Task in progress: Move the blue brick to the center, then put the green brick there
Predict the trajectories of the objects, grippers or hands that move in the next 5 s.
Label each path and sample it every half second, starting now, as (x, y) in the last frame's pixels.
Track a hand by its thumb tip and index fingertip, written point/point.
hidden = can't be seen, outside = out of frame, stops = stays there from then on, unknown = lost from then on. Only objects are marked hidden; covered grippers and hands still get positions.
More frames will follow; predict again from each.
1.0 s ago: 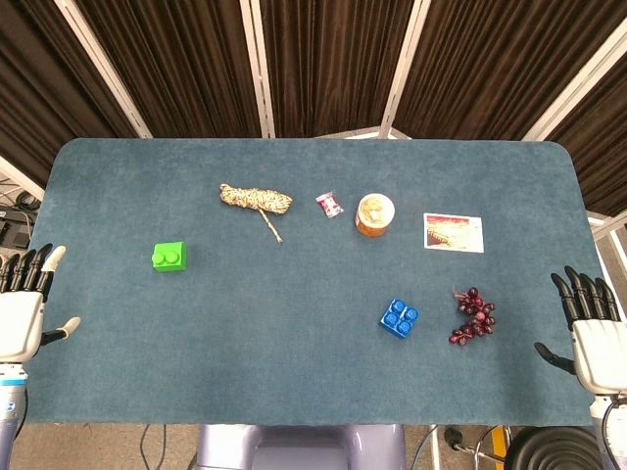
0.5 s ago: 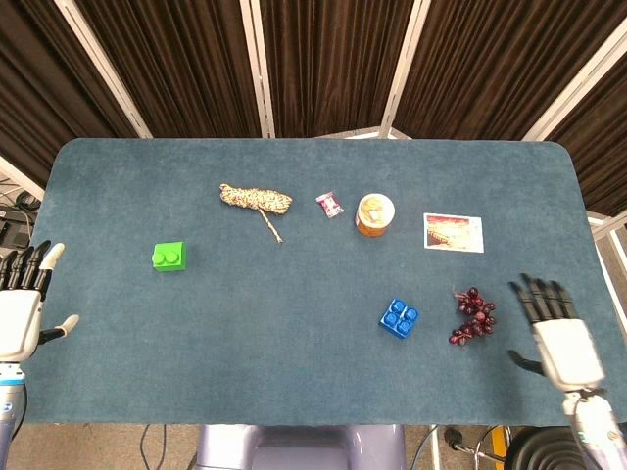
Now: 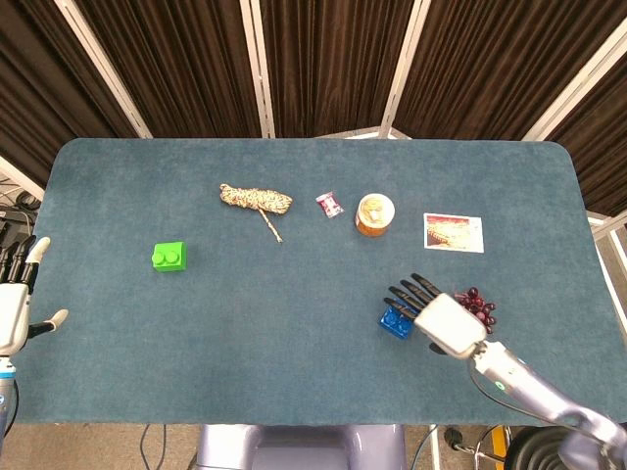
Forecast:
blue brick: (399, 318) (399, 319) (401, 323) hidden hidden hidden (266, 291) stops
green brick: (169, 257) (169, 257) (169, 257) (169, 257) (169, 257) (169, 257) (169, 257) (169, 257) (169, 257) (173, 257) (195, 258)
left robot hand: (66, 312)/(47, 239) (59, 310)/(40, 237) (60, 310)/(41, 238) (62, 310)/(44, 238) (54, 310)/(33, 238) (61, 305)/(43, 233) (88, 296)/(79, 222) (131, 284)/(134, 215) (159, 278)/(171, 218) (171, 276)/(178, 233) (195, 276)/(203, 234)
right robot hand: (431, 347)/(386, 300) (394, 330)/(369, 308) (383, 329)/(364, 315) (314, 314)/(296, 308) (264, 307)/(246, 303) (284, 293)/(261, 282) (353, 267)/(327, 243) (449, 290)/(433, 238) (504, 328)/(499, 260) stops

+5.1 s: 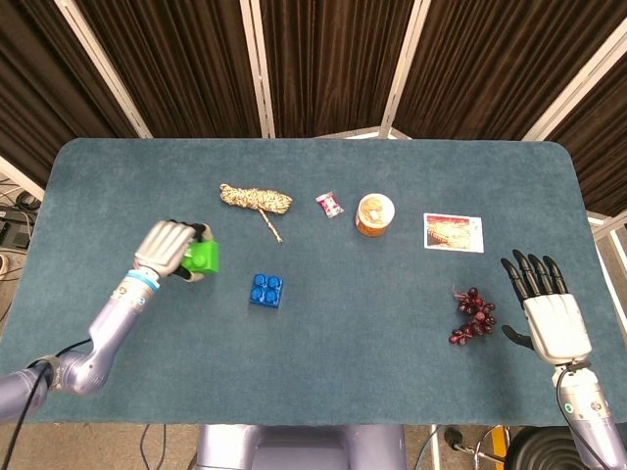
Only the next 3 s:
green brick: (201, 258) (248, 279) (261, 286) stops
left robot hand: (201, 276)/(209, 233) (243, 296)/(260, 254) (254, 303)/(275, 263) (259, 305)/(280, 266) (260, 306)/(284, 267) (246, 293)/(279, 238) (147, 291)/(156, 220)

